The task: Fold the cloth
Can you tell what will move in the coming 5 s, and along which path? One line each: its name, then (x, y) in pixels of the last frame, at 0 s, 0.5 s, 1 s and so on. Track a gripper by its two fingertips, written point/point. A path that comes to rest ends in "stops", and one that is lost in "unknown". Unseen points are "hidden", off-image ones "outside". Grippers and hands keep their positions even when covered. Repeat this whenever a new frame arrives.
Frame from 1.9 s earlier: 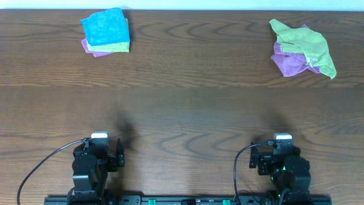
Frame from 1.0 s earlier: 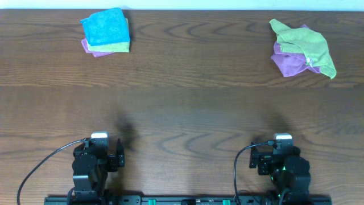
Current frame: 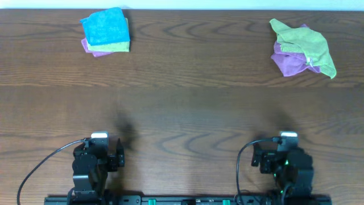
green cloth: (305, 46) (305, 46) (305, 46) (305, 46) (305, 45) (304, 44) (311, 42) (309, 50) (308, 49) (308, 48) (294, 69)
purple cloth: (295, 55) (295, 55) (295, 55) (295, 55) (295, 55) (295, 54) (305, 59) (302, 65) stops
robot's right gripper: (256, 142)/(285, 143) (286, 79)/(317, 89) (299, 44)/(327, 55) (299, 40)/(321, 51) (297, 45)/(315, 55) (305, 53)/(310, 56) (332, 28)/(338, 30) (318, 36)/(338, 43) (310, 49)/(326, 56) (321, 60)/(321, 60) (345, 30)/(345, 30)

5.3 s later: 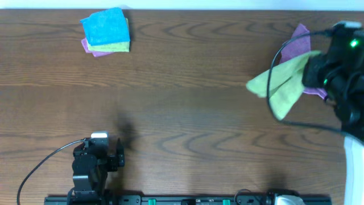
green cloth: (286, 81) (234, 123) (191, 135) (200, 88) (200, 86) (200, 86) (200, 86) (200, 86) (200, 86) (200, 86) (203, 90)
robot's left gripper: (91, 140)/(119, 140) (91, 140)/(119, 140) (91, 140)/(119, 140) (92, 140)/(120, 140) (98, 140)/(125, 138) (100, 141)/(126, 138) (101, 141)/(126, 138) (101, 141)/(126, 138) (101, 141)/(126, 138) (111, 141)/(132, 135) (126, 140)/(138, 130)
robot's right gripper: (313, 59)/(313, 59) (243, 110)/(243, 110) (200, 101)/(201, 101) (225, 48)/(245, 51) (228, 73)/(250, 75) (204, 102)/(222, 101) (206, 102)/(220, 100) (206, 104)/(220, 103) (214, 103)/(214, 103) (219, 91)/(219, 91) (226, 92)/(226, 92)

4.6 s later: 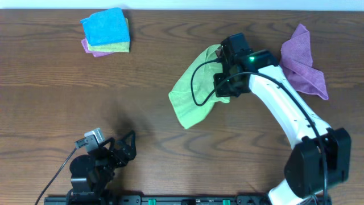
green cloth: (200, 87) (204, 91) (206, 93) (207, 93) (208, 94) (210, 95) (213, 97) stops
robot's left gripper: (114, 138)/(133, 133) (127, 141)/(137, 129) (128, 142)/(137, 129) (129, 142)/(138, 130) (129, 142)/(138, 130) (131, 143)/(137, 129) (139, 142)/(144, 128) (164, 134)/(170, 120) (183, 128)/(194, 113) (188, 131)/(199, 117) (195, 127)/(207, 114)
robot's right gripper: (222, 91)/(222, 91) (225, 92)/(226, 92) (225, 93)/(231, 93) (232, 104)/(242, 104) (229, 97)/(239, 98) (239, 101)/(239, 101) (249, 93)/(249, 93) (247, 94)/(247, 94) stops

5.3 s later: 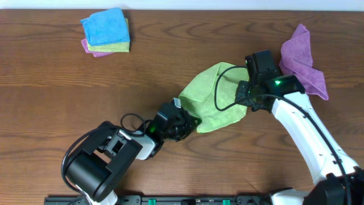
green cloth: (215, 97) (210, 86) (202, 61) (203, 48) (202, 50) (204, 64) (202, 82) (200, 96) (200, 106) (200, 105) (201, 96)
robot's left gripper: (200, 122)/(201, 121) (182, 87)/(182, 87) (172, 29)/(172, 29) (168, 28)/(168, 28) (165, 31)/(165, 31) (167, 65)/(168, 65) (166, 93)/(166, 93) (164, 114)/(165, 114) (163, 139)/(163, 139) (164, 118)/(165, 117) (165, 94)/(165, 94)
robot's right gripper: (246, 97)/(246, 97) (240, 93)/(240, 93) (236, 58)/(236, 58) (247, 43)/(247, 43) (244, 30)/(244, 30) (246, 60)/(246, 60) (243, 91)/(243, 91) (243, 114)/(243, 114) (243, 137)/(243, 137) (243, 113)/(243, 113) (241, 97)/(241, 97)

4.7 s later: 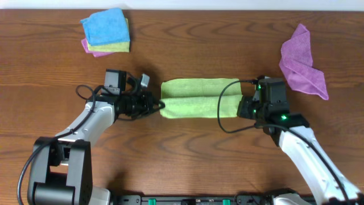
green cloth: (201, 99) (201, 95) (201, 93) (200, 92) (200, 92) (200, 92) (200, 92) (200, 92) (198, 92) (194, 92) (188, 91)
robot's left gripper: (164, 105)/(164, 105) (164, 90)/(164, 90) (164, 82)/(164, 81) (162, 82)/(163, 81) (152, 83)/(164, 75) (165, 79)/(166, 79) (169, 88)/(170, 88) stops
robot's right gripper: (243, 102)/(243, 102) (240, 92)/(240, 92) (240, 87)/(240, 87) (238, 86)/(241, 86) (237, 84)/(250, 88) (240, 90)/(255, 101) (232, 100)/(244, 113) (231, 93)/(241, 104) (230, 92)/(230, 92) (221, 86)/(221, 86) (201, 78)/(201, 78)

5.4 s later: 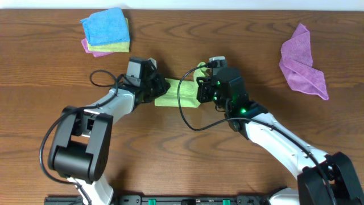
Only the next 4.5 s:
green cloth: (182, 90) (177, 90) (171, 90) (166, 92) (162, 93) (157, 93) (153, 94) stops
robot's left gripper: (169, 85)/(169, 85) (150, 78)/(150, 77) (133, 78)/(133, 77) (131, 79)/(132, 79) (130, 80)/(131, 80) (128, 84)/(128, 84) (120, 86)/(120, 86) (118, 87)/(118, 87) (113, 89)/(113, 88) (101, 89)/(102, 89)
robot's right gripper: (197, 79)/(197, 79) (185, 75)/(185, 75) (169, 80)/(169, 80) (166, 80)/(166, 80) (162, 79)/(162, 79) (154, 80)/(154, 80) (146, 89)/(146, 89) (143, 93)/(143, 93) (135, 101)/(144, 93) (122, 115)/(133, 103)

